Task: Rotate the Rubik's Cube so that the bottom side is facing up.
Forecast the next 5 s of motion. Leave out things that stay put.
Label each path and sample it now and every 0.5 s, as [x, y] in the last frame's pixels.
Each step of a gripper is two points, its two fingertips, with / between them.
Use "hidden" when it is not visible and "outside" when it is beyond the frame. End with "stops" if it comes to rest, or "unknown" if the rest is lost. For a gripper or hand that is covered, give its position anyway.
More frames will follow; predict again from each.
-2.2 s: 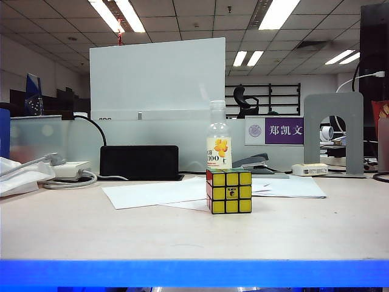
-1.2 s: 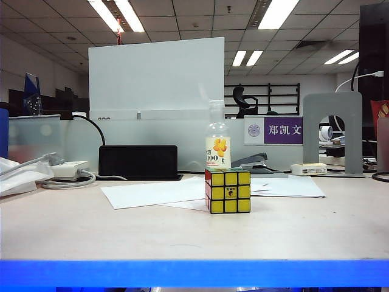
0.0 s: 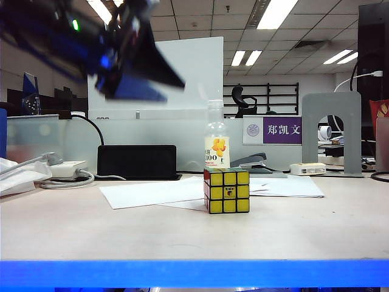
Rubik's Cube: [227, 190] [229, 190] [229, 190] [230, 190] [237, 188] [259, 182] [261, 174] [249, 185] [247, 188] stops
white paper sheet: [163, 192] [163, 192] [163, 192] [163, 192] [163, 192] [163, 192] [166, 191] [171, 190] stops
robot's left gripper: [169, 99]/[184, 86] [212, 143]/[227, 137] [205, 175]/[221, 171] [212, 170]/[230, 177] [233, 177]/[253, 182] [258, 179]/[274, 160] [247, 194]/[258, 166] [246, 196]/[262, 167] [249, 115]/[273, 88] [229, 175]/[260, 164] [239, 190]/[272, 183]

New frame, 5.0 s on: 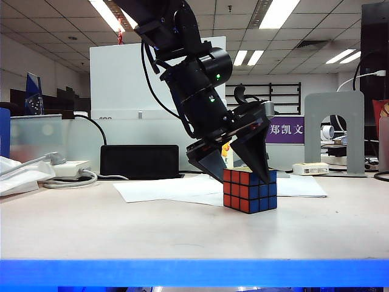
Rubik's Cube: [250, 189] [255, 179] [255, 163] [267, 172] [262, 179] [257, 184] [256, 186] [257, 186] [257, 186] [255, 186] [254, 186]
robot's left gripper: [239, 190]/[273, 183] [267, 174]/[286, 155] [251, 171]/[262, 142] [261, 178]/[270, 147] [254, 196]/[271, 159] [244, 204]/[267, 161] [172, 186]/[207, 166] [182, 41]/[183, 40] outside outside outside

